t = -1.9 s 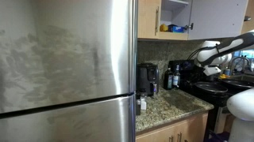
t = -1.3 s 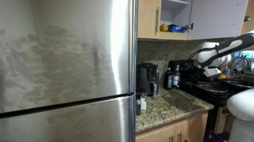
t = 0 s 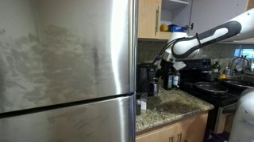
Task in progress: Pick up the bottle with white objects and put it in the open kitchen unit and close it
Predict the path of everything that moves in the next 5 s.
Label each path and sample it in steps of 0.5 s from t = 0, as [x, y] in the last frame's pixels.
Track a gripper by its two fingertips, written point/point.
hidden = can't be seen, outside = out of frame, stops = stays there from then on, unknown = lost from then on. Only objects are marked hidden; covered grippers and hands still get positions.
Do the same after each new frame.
gripper: [162, 79]/[156, 82] [158, 79]/[152, 82] [152, 82]/[146, 84] [151, 85]/[145, 87] [147, 88]/[140, 90] [144, 89]/[138, 92] [144, 91]/[139, 93] [148, 87]/[143, 90] [158, 75]/[149, 77] [160, 79]/[151, 79] [158, 82]/[149, 83]

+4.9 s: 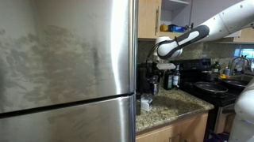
clear bottle with white contents: [147, 101] [147, 101] [147, 101] [147, 101] [146, 100] [146, 99] [150, 92] [154, 85] [160, 74] [164, 67] [168, 59]
gripper: [158, 82]/[149, 82] [155, 86]/[146, 87] [153, 88]/[145, 89] [152, 91]/[144, 93] [150, 93]/[144, 93] [149, 91]/[143, 92] [153, 84]/[147, 85] [160, 74]/[153, 74] [165, 68]/[158, 67] [168, 65]/[161, 63] [179, 45]/[171, 42]

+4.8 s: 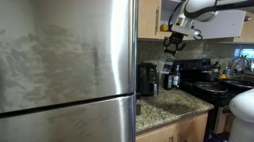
clear bottle with white contents: [166, 64] [173, 51] [179, 38] [182, 26] [181, 16] [181, 16] [179, 17] [177, 19] [175, 19] [169, 20] [168, 21]
gripper: [173, 55]/[165, 53] [182, 41]/[174, 37] [192, 26]/[184, 22] [193, 20]/[186, 16] [193, 7]/[189, 2] [191, 8]/[188, 4] [189, 11]/[187, 7] [182, 12]/[182, 10] [178, 12]/[179, 10] [170, 11]/[172, 11] [168, 12]/[171, 13]

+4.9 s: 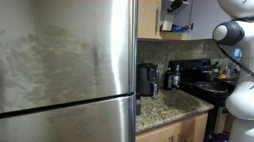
clear bottle with white contents: [168, 21] [169, 22] [170, 23] [170, 23] [165, 24] [162, 24] stops
gripper: [169, 12]/[171, 12] [170, 10]/[173, 12] [172, 13]/[175, 14] [167, 17]/[171, 18] [158, 17]/[161, 18] [158, 18]/[163, 19] [170, 15]/[176, 15] [187, 19]/[193, 19] [187, 27]/[193, 27] [178, 45]/[183, 44] [176, 47]/[180, 46]

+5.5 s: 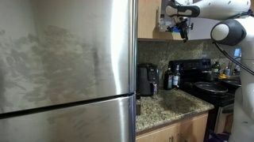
gripper: [185, 42]/[187, 40] [198, 35]/[195, 32] [204, 36]/[199, 32] [201, 31]/[199, 25] [214, 28]/[216, 20] [220, 22]/[225, 15] [241, 14]/[250, 6] [249, 6]/outside outside outside outside

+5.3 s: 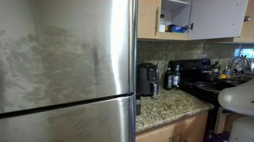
wooden cabinet door with metal handle: [216, 19] [216, 19] [216, 19] [215, 19] [205, 19] [192, 19] [187, 19] [184, 19] [181, 19] [179, 19] [178, 19]
gripper: outside outside outside [242, 14]/[252, 19] [221, 20]/[231, 23] [201, 24]/[210, 24] [198, 19]/[207, 19] [188, 21]/[196, 20] [179, 20]/[187, 19] [174, 17]/[183, 17] [181, 12]/[189, 11]

